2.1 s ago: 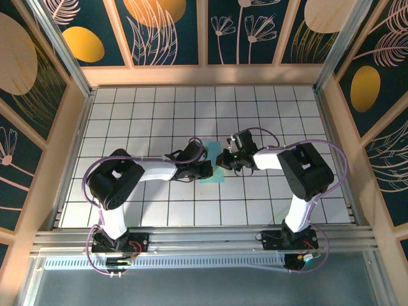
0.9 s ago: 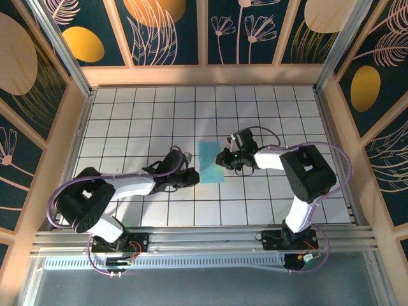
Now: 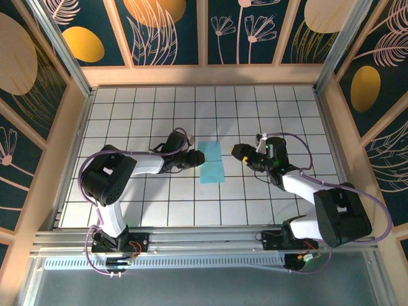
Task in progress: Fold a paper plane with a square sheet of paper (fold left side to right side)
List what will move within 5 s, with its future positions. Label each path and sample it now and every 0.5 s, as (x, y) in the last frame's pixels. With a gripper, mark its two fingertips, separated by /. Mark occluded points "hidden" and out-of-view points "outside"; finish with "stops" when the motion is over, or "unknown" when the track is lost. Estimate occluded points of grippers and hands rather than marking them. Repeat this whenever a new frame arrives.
light blue paper: (211, 163) (211, 163) (208, 160) (207, 159) (206, 159) (206, 158) (212, 134) (213, 121) (208, 119) (207, 119) (200, 139)
robot's left gripper: (199, 161)/(204, 159) (201, 162)/(201, 162) (201, 154)/(201, 154) (201, 154)/(201, 154) (200, 154)/(200, 154) (198, 157)/(199, 157) (178, 146)/(192, 140) (191, 137)/(197, 132) (204, 134)/(205, 132) (202, 133)/(202, 133) (194, 135)/(194, 135)
robot's right gripper: (232, 150)/(241, 156) (231, 150)/(239, 156) (219, 157)/(225, 161) (212, 156)/(217, 160) (208, 153)/(212, 157) (209, 154)/(210, 155) (216, 139)/(216, 139) (220, 118)/(220, 118) (216, 118)/(216, 118) (216, 118)/(218, 119) (244, 127)/(257, 130)

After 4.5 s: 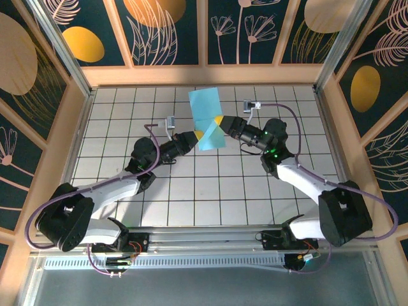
light blue paper: (207, 119) (200, 139) (194, 159) (197, 165) (200, 168) (200, 168) (200, 168) (200, 168) (201, 168) stops
robot's left gripper: (202, 133)/(202, 133) (194, 135)/(194, 135) (191, 165)/(191, 165) (200, 174)/(203, 174) (211, 166)/(221, 166) (178, 149)/(189, 143) (174, 157)/(184, 150) (174, 160)/(184, 154) (183, 167)/(188, 165) (191, 170)/(196, 168) (190, 172)/(196, 170)
robot's right gripper: (216, 118)/(217, 119) (243, 127)/(256, 130) (263, 134)/(281, 140) (262, 137)/(280, 143) (256, 140)/(271, 145) (233, 152)/(237, 154) (213, 162)/(213, 162) stops

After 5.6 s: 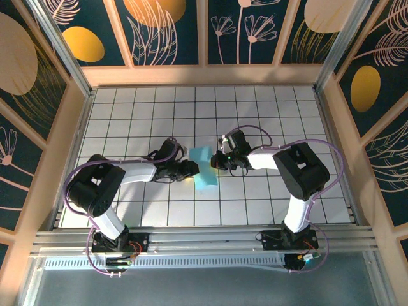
robot's right gripper: (212, 165)/(212, 165) (212, 165)/(212, 165) (212, 164)/(212, 164) (212, 164)/(212, 164) (212, 164)/(212, 164) (212, 164)/(212, 164) (211, 156)/(216, 156) (199, 192)/(208, 182) (198, 195)/(207, 181) (197, 187)/(201, 180) (199, 184)/(199, 184)

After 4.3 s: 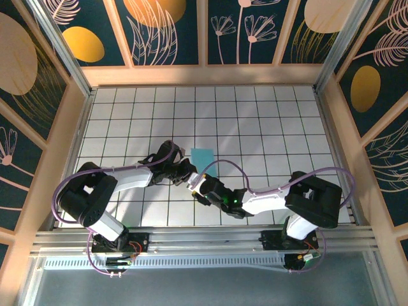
robot's left gripper: (197, 174)/(197, 174) (196, 175)/(198, 173) (184, 165)/(190, 160) (190, 139)/(194, 137) (201, 153)/(202, 153) (204, 160)/(205, 160) stops
robot's right gripper: (196, 188)/(202, 179) (199, 183)/(199, 183) (200, 184)/(200, 184) (201, 179)/(201, 179) (201, 182)/(201, 182) (202, 182)/(202, 182) (206, 176)/(206, 176) (209, 174)/(209, 174) stops

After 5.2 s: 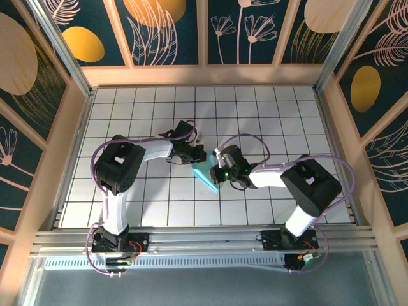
robot's left gripper: (204, 160)/(204, 160) (204, 160)/(205, 160) (194, 145)/(196, 145) (199, 170)/(199, 170) (204, 174)/(205, 174) (203, 176)/(203, 176) stops
robot's right gripper: (212, 172)/(212, 172) (212, 173)/(212, 173) (211, 173)/(212, 173) (211, 173)/(211, 173) (211, 173)/(211, 173) (210, 173)/(211, 173) (210, 173)/(210, 173) (210, 173)/(210, 173) (209, 166)/(214, 165) (210, 178)/(210, 178) (210, 187)/(210, 187)

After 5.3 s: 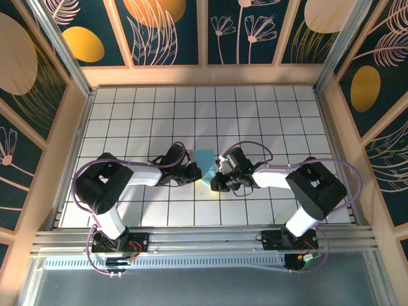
robot's left gripper: (201, 176)/(201, 176) (201, 176)/(201, 176) (201, 176)/(201, 176) (201, 176)/(201, 176) (201, 176)/(201, 176) (199, 175)/(200, 175) (205, 180)/(205, 180) (206, 181)/(206, 181) (206, 180)/(206, 180) (204, 177)/(204, 177) (192, 166)/(192, 166)

